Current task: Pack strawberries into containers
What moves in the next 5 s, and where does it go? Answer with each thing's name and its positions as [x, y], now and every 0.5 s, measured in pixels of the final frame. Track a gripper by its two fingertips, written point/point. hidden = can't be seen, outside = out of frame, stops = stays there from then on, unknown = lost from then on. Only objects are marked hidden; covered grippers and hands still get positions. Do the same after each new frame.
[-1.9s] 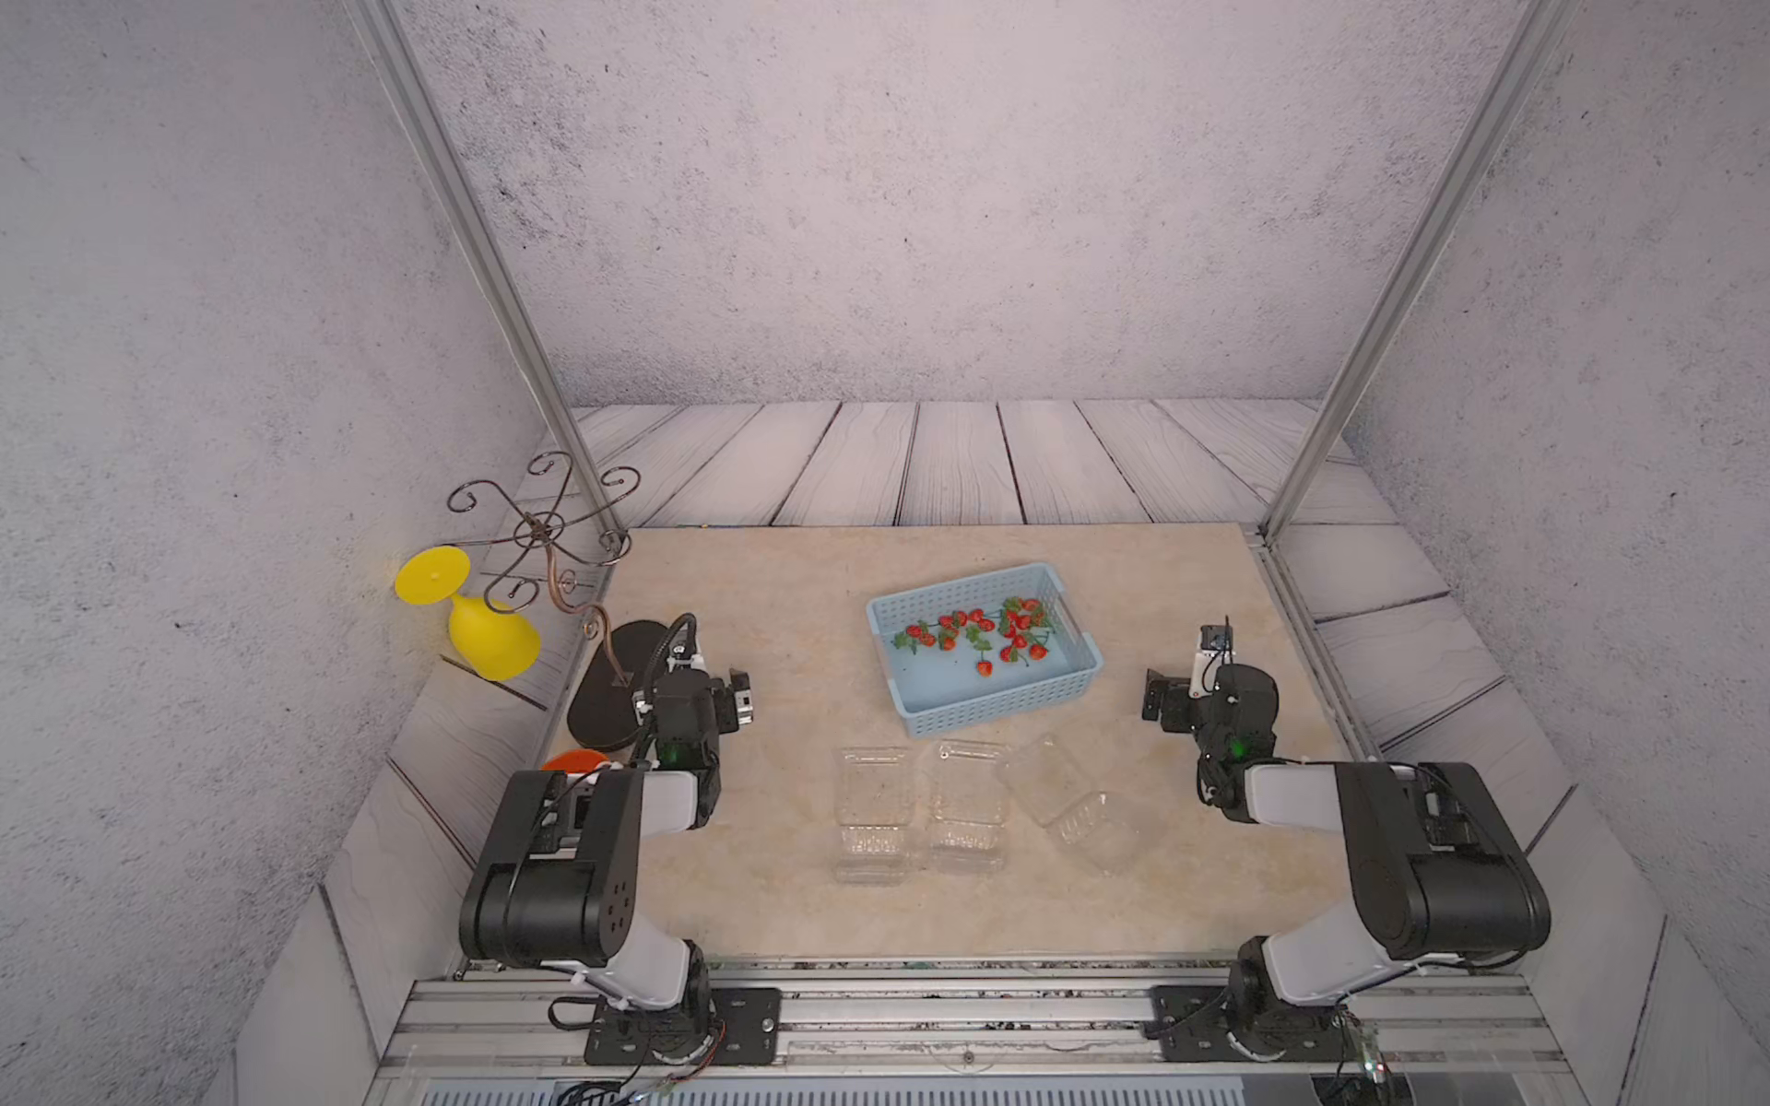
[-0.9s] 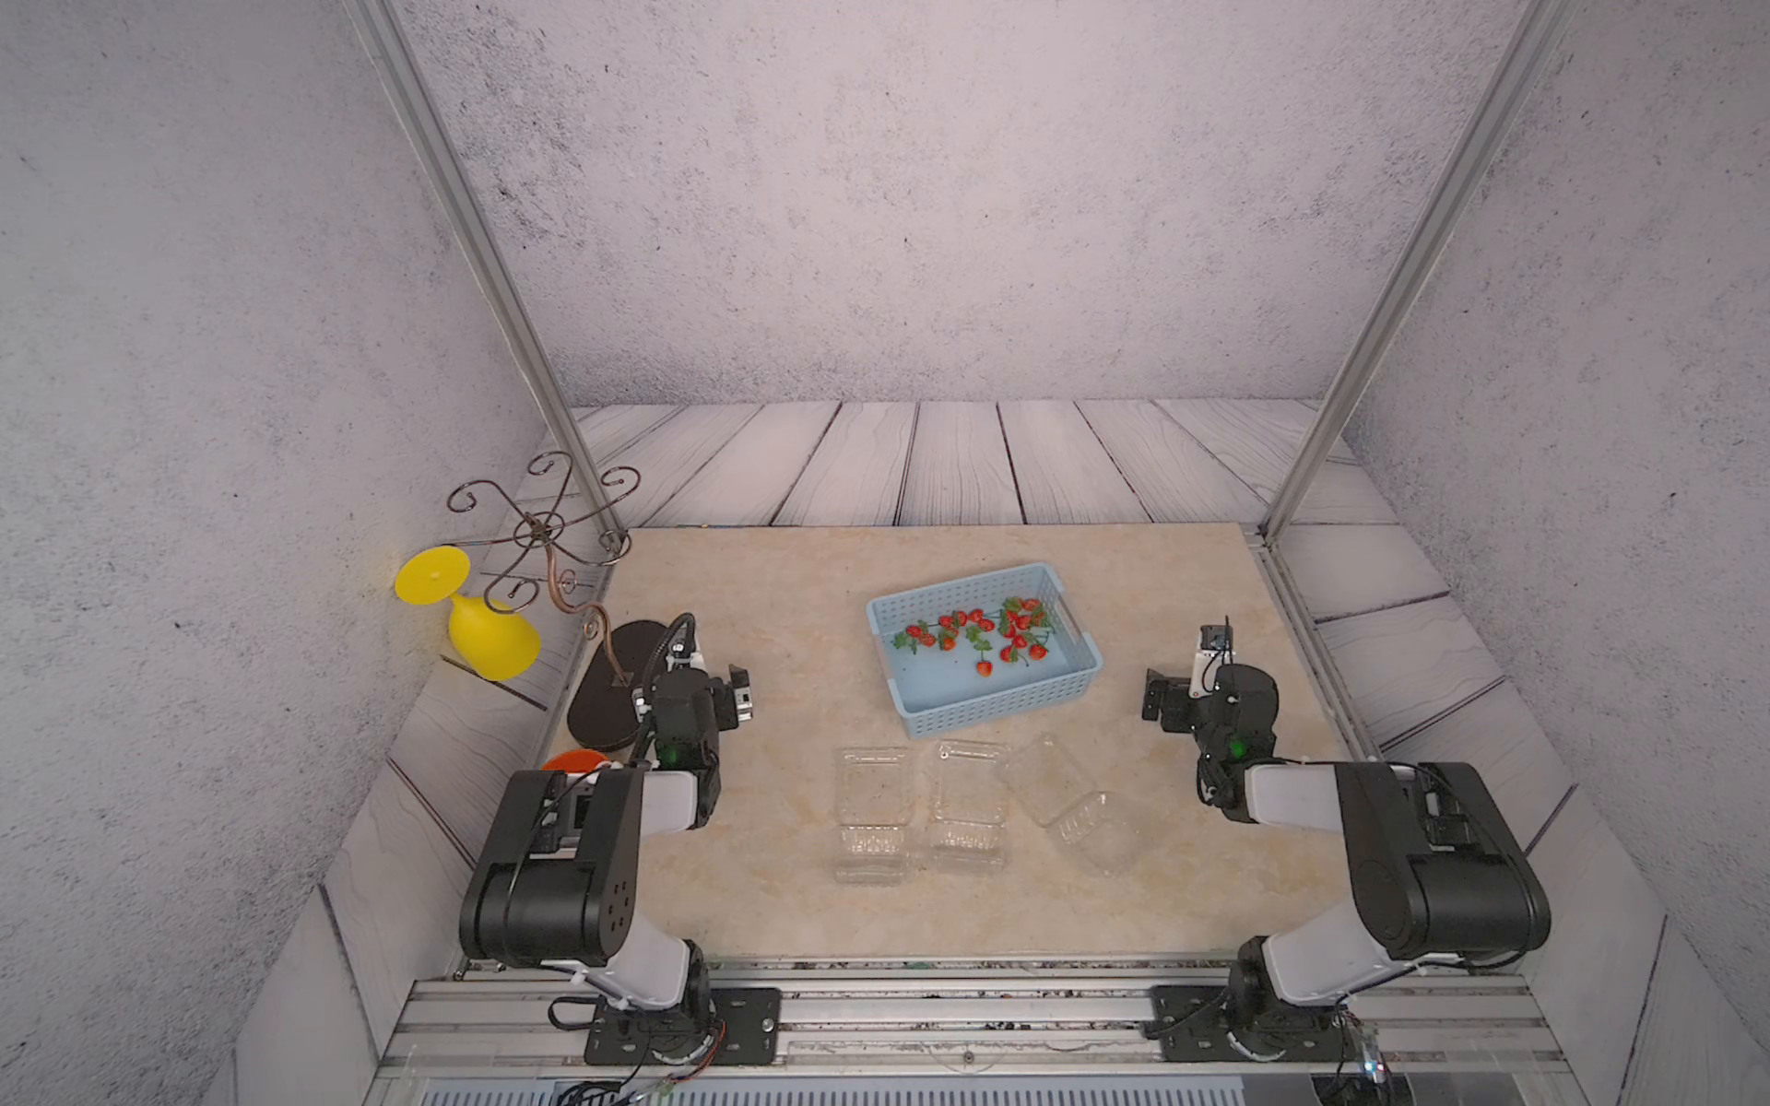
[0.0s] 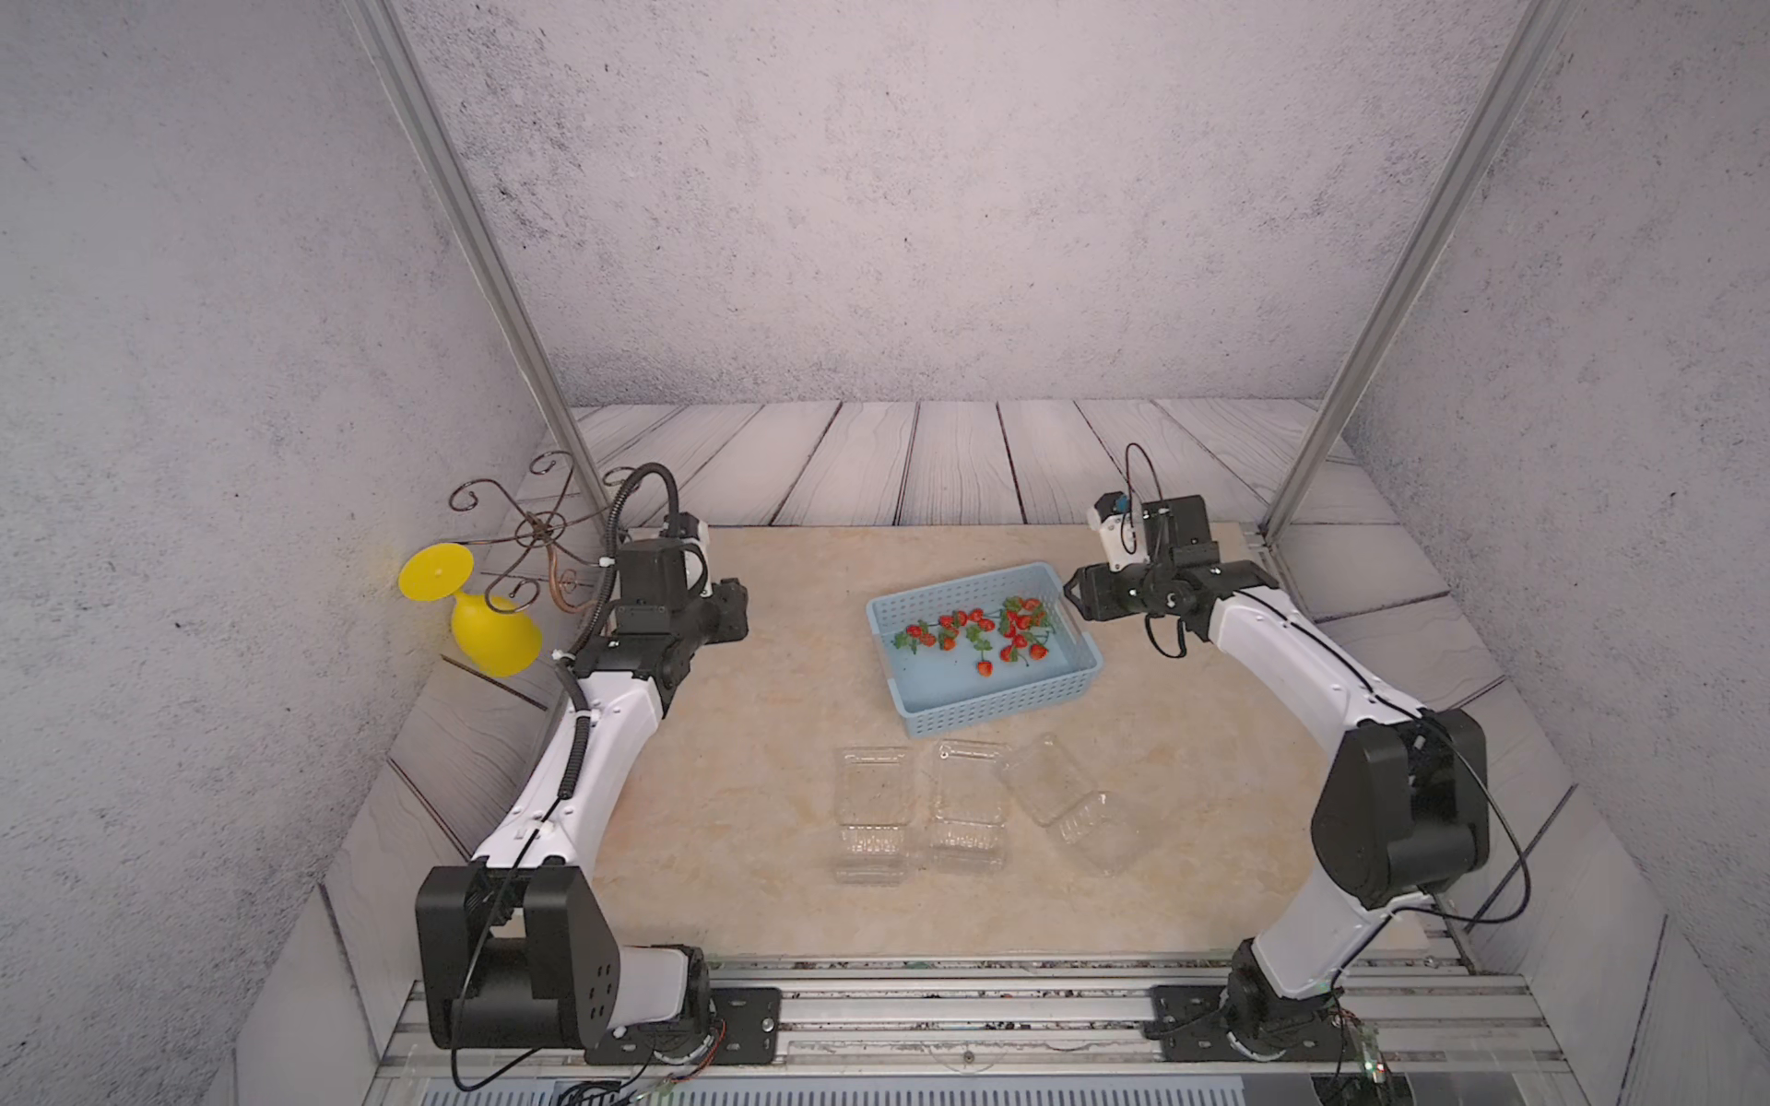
red strawberry: [1021, 639] [1021, 639] [1021, 639] [1022, 639] [1031, 640] [1040, 641] [1096, 774] [1084, 827] stops
robot's left gripper: [710, 598]/[744, 594] [743, 632]/[774, 630] [785, 642]/[814, 645] [782, 644]/[812, 646] [782, 643]/[812, 645] [806, 643]/[835, 649] [825, 646]/[853, 654] stops
robot's right gripper: [1063, 591]/[1098, 584] [1001, 616]/[1024, 610] [991, 607]/[1010, 603] [994, 616]/[1007, 614] [1002, 618]/[1002, 617] [1031, 619]/[1032, 619] [1093, 773]/[1094, 773] [1080, 810]/[1087, 810] [1057, 728]/[1085, 725] [984, 618]/[1009, 614] [970, 635]/[994, 631]

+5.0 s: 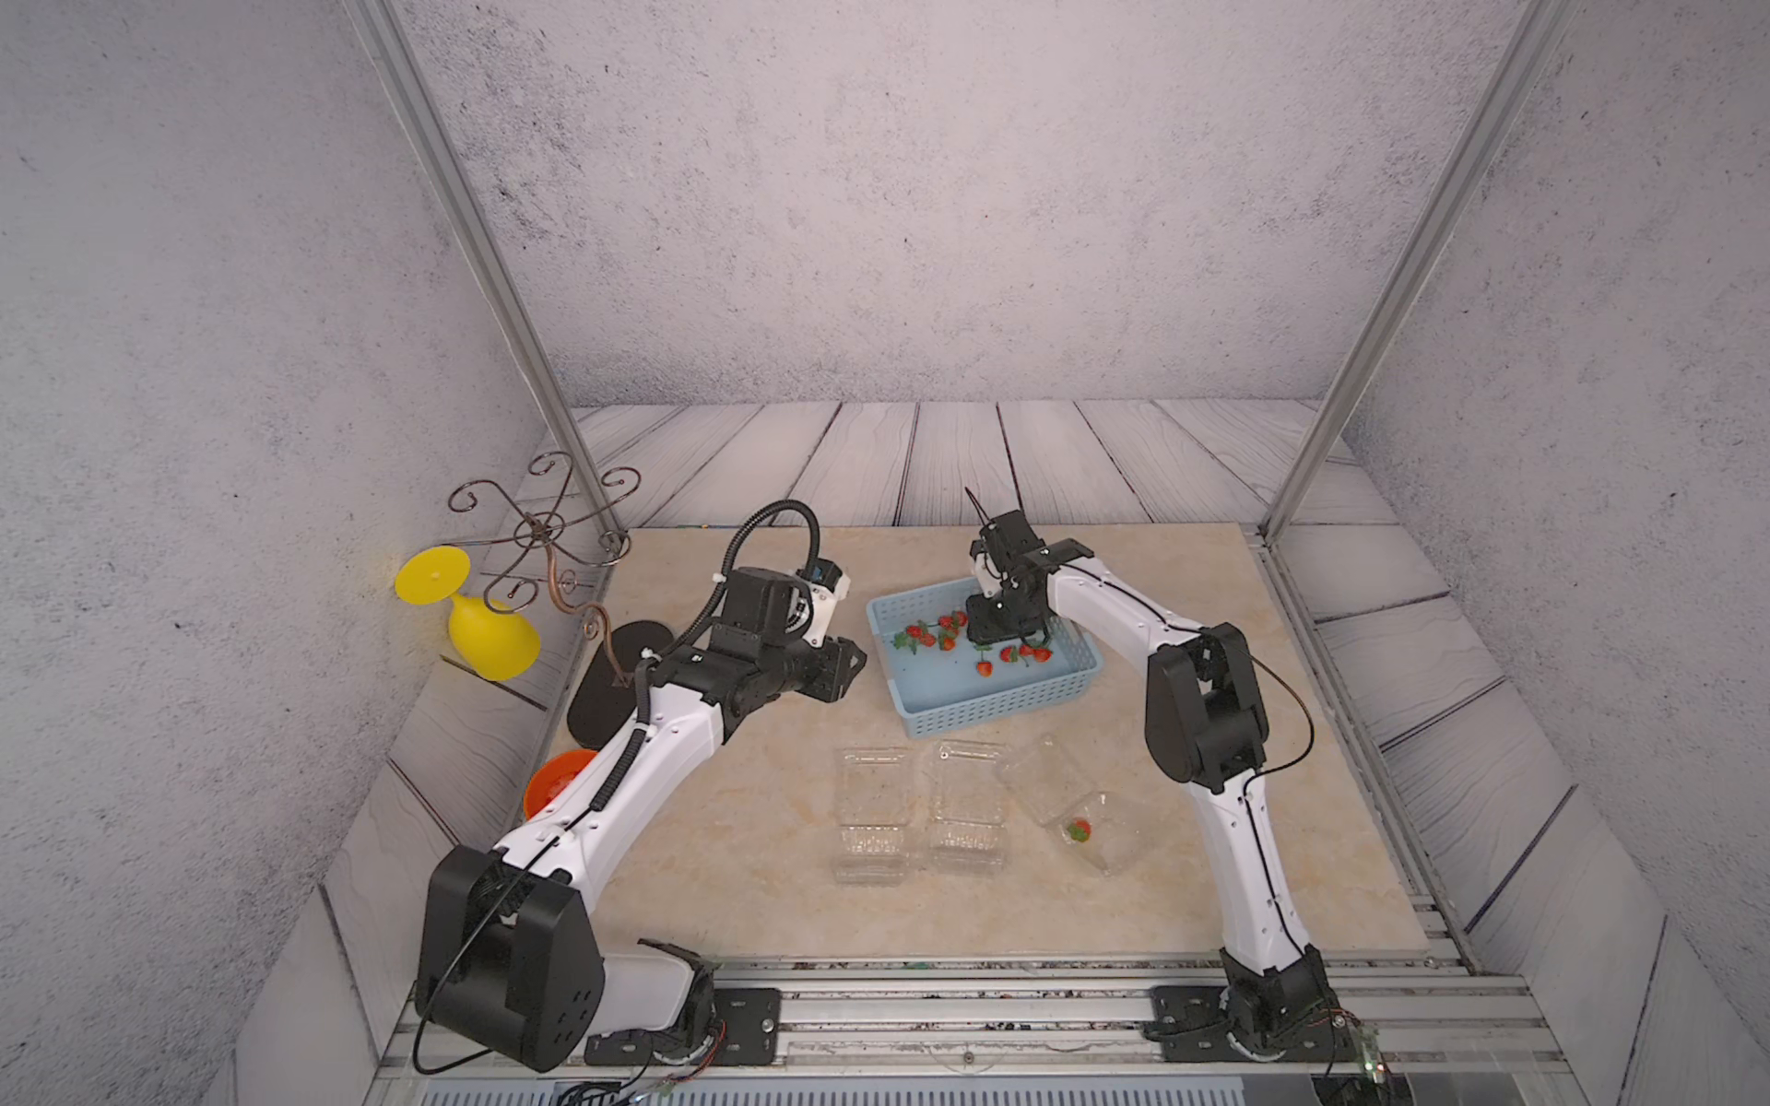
red strawberry: [985, 666] [985, 666] [996, 664] [1040, 723] [1084, 782] [1098, 808] stops
robot's right gripper: [970, 635]/[994, 631] [977, 650]/[991, 647] [989, 646]/[990, 646] [1000, 613]/[1001, 613] [1074, 733]/[1075, 732] [1091, 804]/[1092, 804] [1089, 801]/[1116, 800] [1025, 651]/[1053, 647] [966, 621]/[990, 616] [974, 638]/[986, 635] [990, 642]/[990, 642]

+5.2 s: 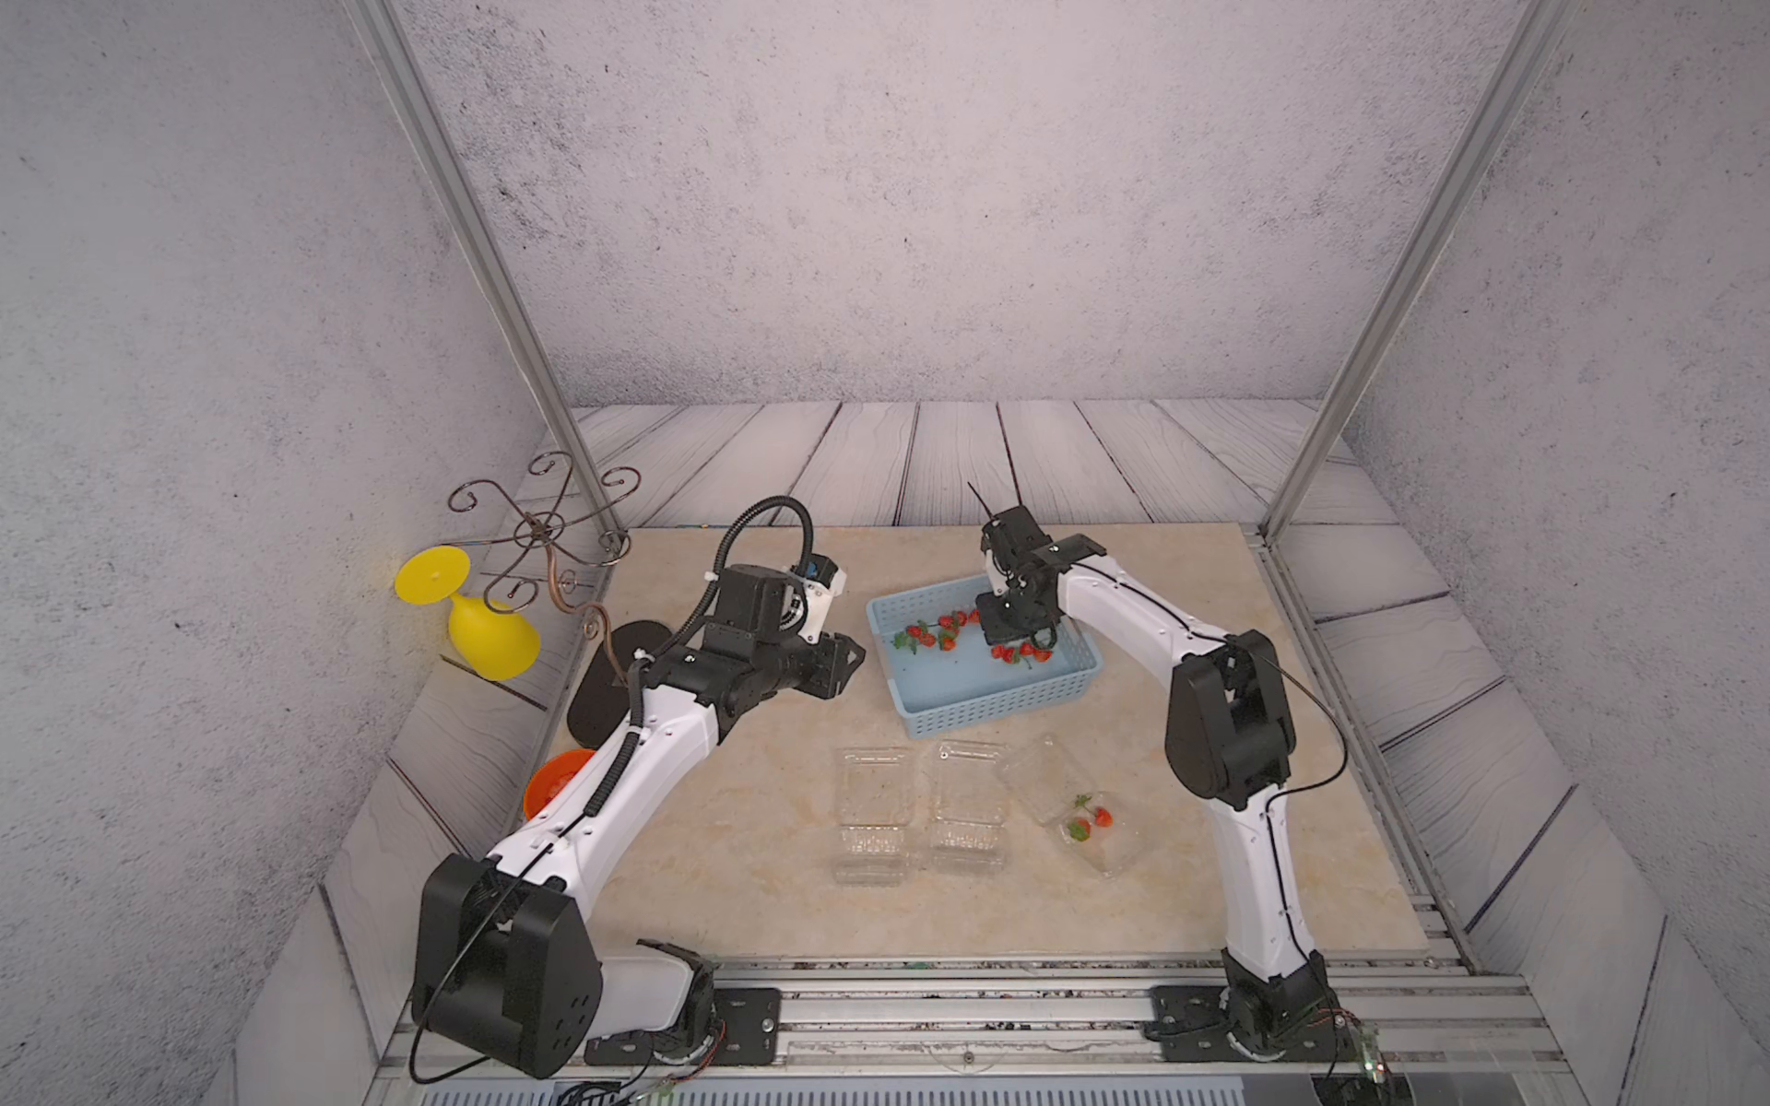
red strawberry: [996, 647] hidden [1052, 690] [1105, 823] [1081, 849] stops
robot's right gripper: [1000, 629]/[1000, 629] [1005, 625]/[1005, 625] [1050, 654]/[1051, 654] [1105, 804]/[1106, 804] [1090, 779]/[1125, 775] [1012, 641]/[1041, 637] [993, 607]/[1012, 600] [1000, 604]/[1015, 599] [1004, 601]/[1006, 600] [1011, 595]/[1012, 595] [1023, 605]/[1023, 604]

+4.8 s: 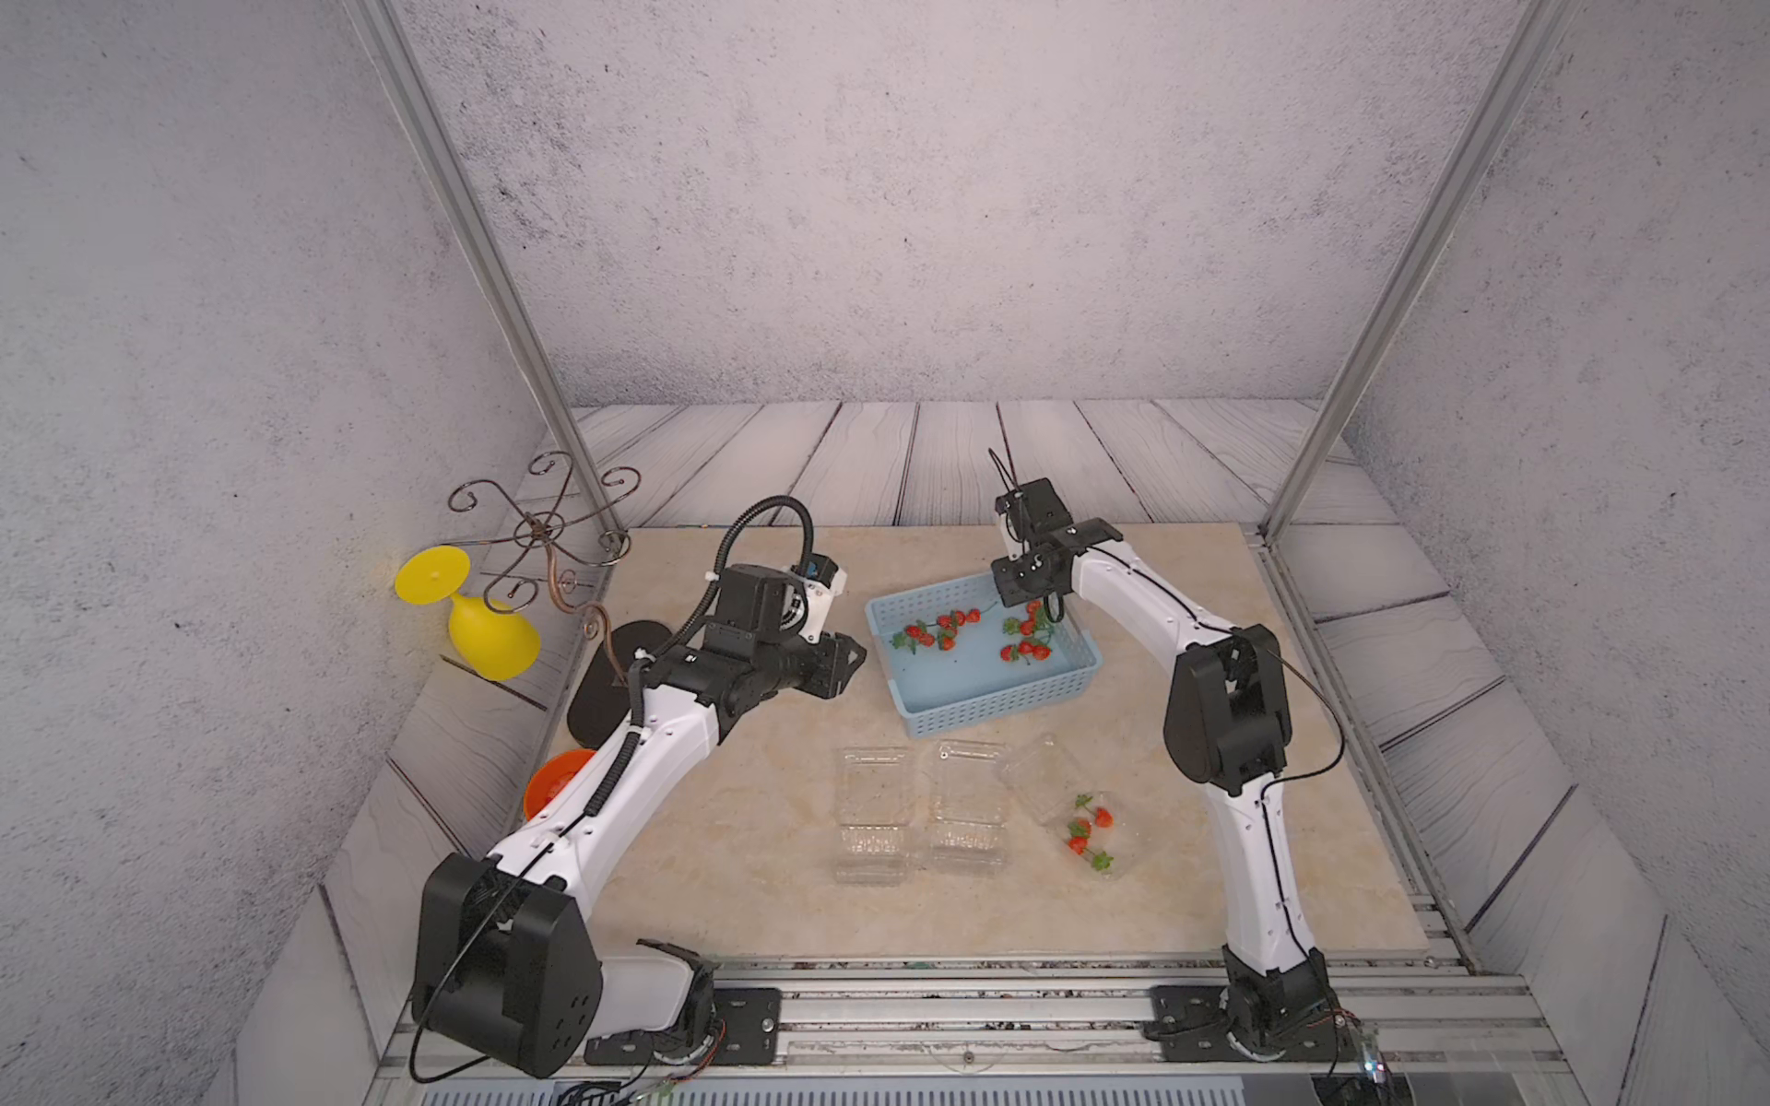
robot's right gripper: [1016, 582]/[1017, 582] [1055, 660]/[1055, 660] [1108, 816]/[1109, 816] [1085, 759]/[1116, 757] [1014, 627]/[1043, 620] [996, 624]/[1019, 619] [1008, 629]/[1015, 628] stops

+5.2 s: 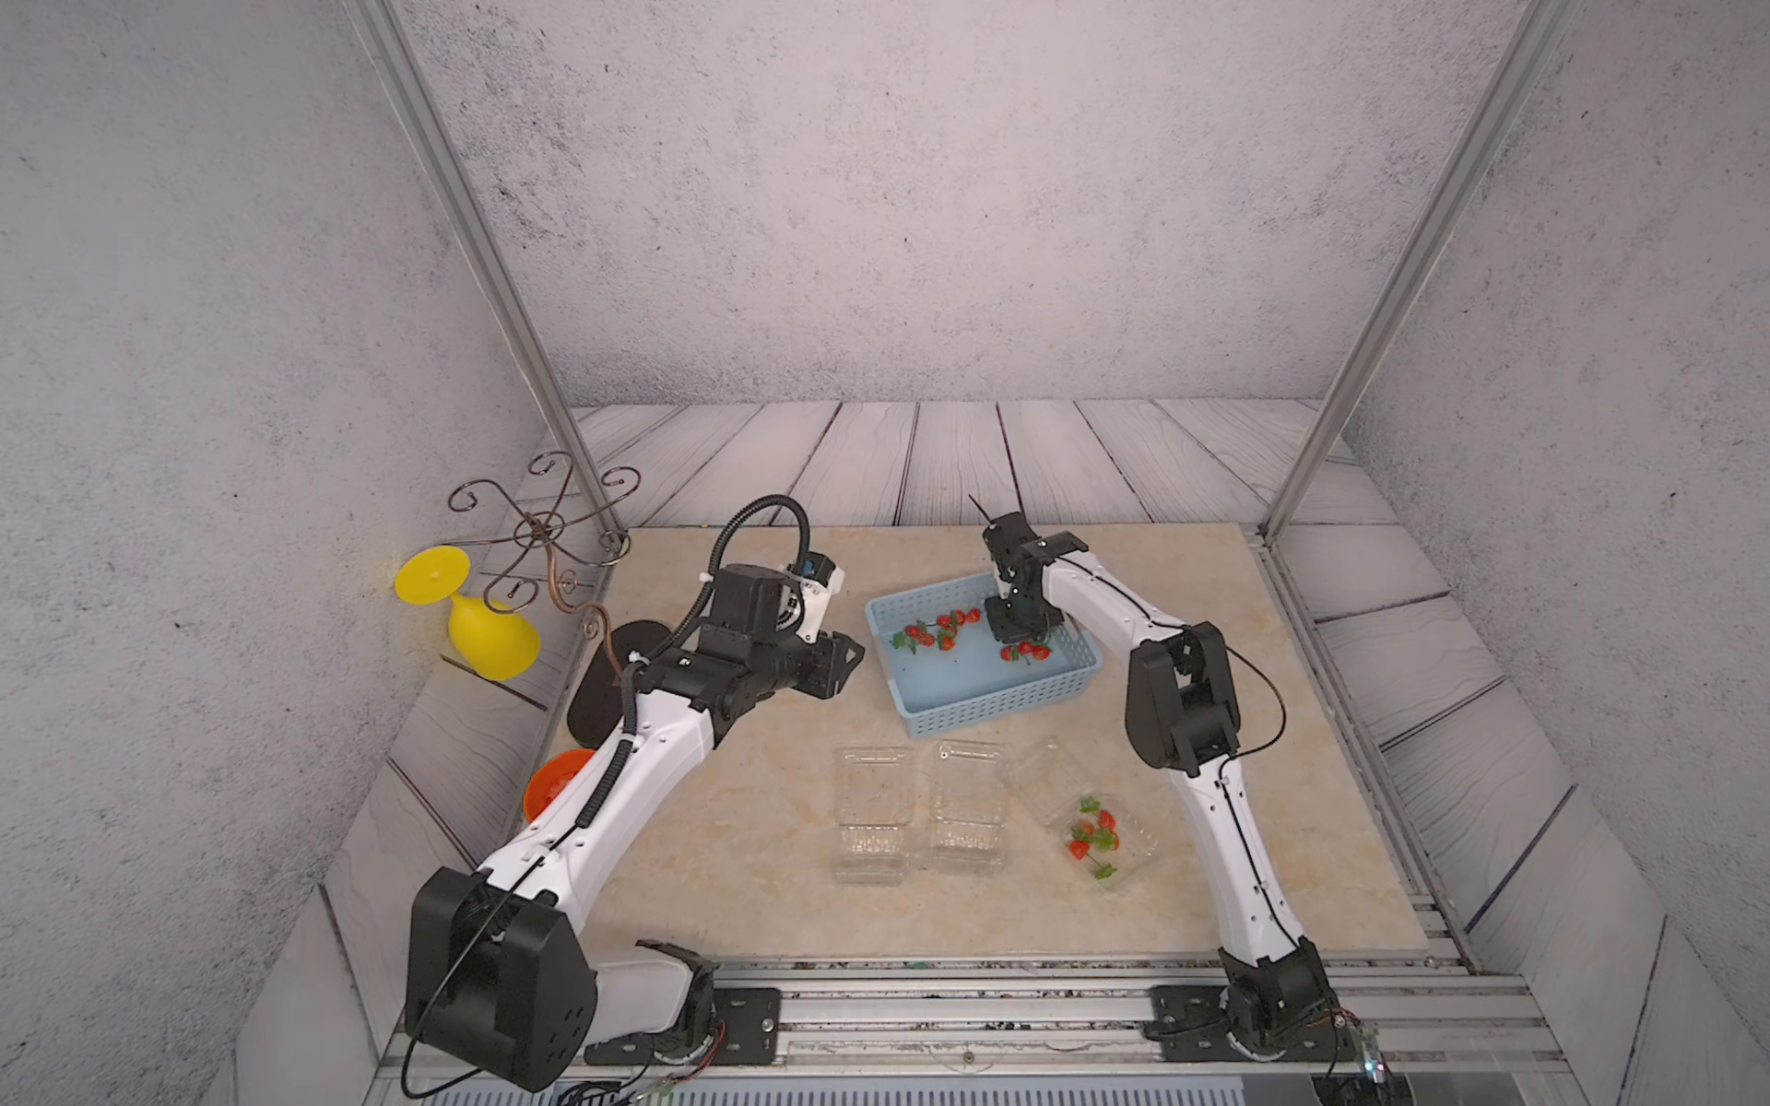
red strawberry: [973, 614] [973, 614] [973, 614] [973, 614] [973, 614] [973, 614] [973, 614] [971, 611] [971, 613] [994, 637] [1048, 700]
robot's right gripper: [1011, 635]/[1020, 632] [1019, 634]/[1020, 634] [1071, 654]/[1072, 654] [1122, 841]/[1123, 841] [1094, 795]/[1125, 795] [1015, 631]/[1041, 630] [977, 599]/[997, 605] [973, 595]/[984, 599] [976, 594]/[977, 594] [990, 604]/[990, 604] [1050, 681]/[1050, 681]

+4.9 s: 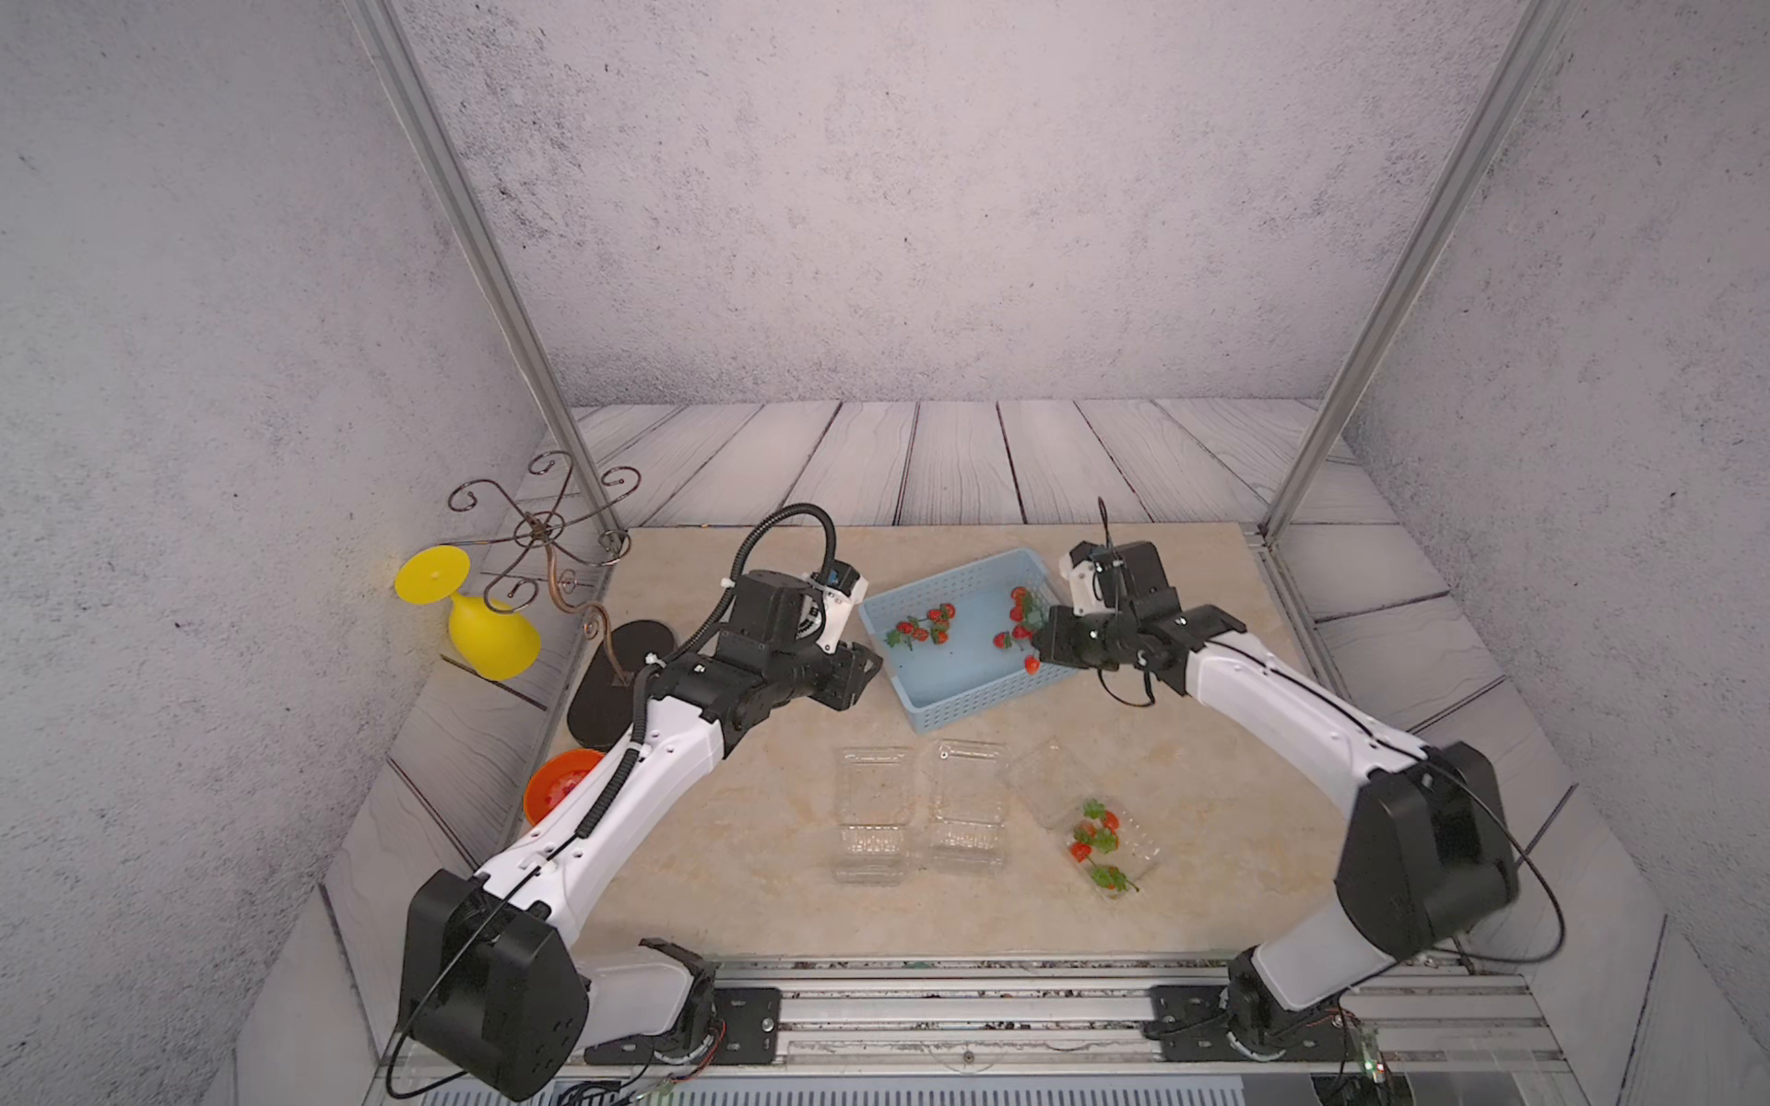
clear clamshell container: [1084, 818] [1084, 818] [1084, 818] [1087, 818] [1092, 805] [1105, 774] [1106, 756] stops
red strawberry: [1084, 832] [1084, 832] [1084, 832] [1084, 832] [1087, 818] [1095, 790] [1094, 773] [1092, 763] stops
red strawberry: [1109, 821] [1109, 821] [1109, 821] [1109, 821] [1112, 813] [1120, 789] [1120, 770] stops
red strawberry: [1081, 852] [1081, 852] [1081, 852] [1079, 849] [1076, 829] [1080, 796] [1079, 776] [1077, 770] stops
red strawberry: [1103, 841] [1103, 841] [1103, 841] [1103, 841] [1103, 832] [1109, 803] [1109, 785] [1107, 778] stops
leafy strawberry: [1112, 877] [1112, 877] [1112, 882] [1112, 882] [1098, 868] [1090, 827] [1086, 807] stops
red strawberry: [1032, 664] [1112, 843] [1101, 860] [1101, 860] [1092, 846] [1091, 810] [1089, 789] [1086, 781] stops
robot's left gripper: [852, 652]/[880, 664] [890, 669]/[917, 685] [895, 660]/[923, 676] [897, 656]/[925, 672] [898, 657]/[925, 673] [927, 667]/[953, 682] [977, 718]/[1002, 730] [1006, 723]/[1031, 731] [1033, 717]/[1057, 722] [1044, 714]/[1067, 719] [1054, 713]/[1076, 717]
robot's right gripper: [1032, 641]/[1033, 641] [1115, 815]/[1115, 815] [1126, 804]/[1163, 813] [1125, 814]/[1158, 821] [1132, 825]/[1147, 827] [1142, 799]/[1148, 800] [1144, 780]/[1149, 780] [1139, 771]/[1142, 771] stops

